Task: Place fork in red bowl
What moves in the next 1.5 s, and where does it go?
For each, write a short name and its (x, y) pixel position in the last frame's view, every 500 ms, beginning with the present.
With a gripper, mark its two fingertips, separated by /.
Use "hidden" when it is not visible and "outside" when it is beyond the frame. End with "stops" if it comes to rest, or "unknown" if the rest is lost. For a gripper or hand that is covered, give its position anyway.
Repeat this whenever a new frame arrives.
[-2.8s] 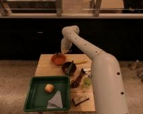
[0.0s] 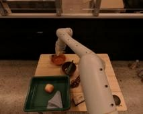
dark fork: (55, 56) (54, 57) (53, 58) (53, 60)
robot's right gripper: (57, 54)/(56, 53) (56, 56)/(55, 55) (57, 60)/(52, 53) (59, 61)/(52, 51)

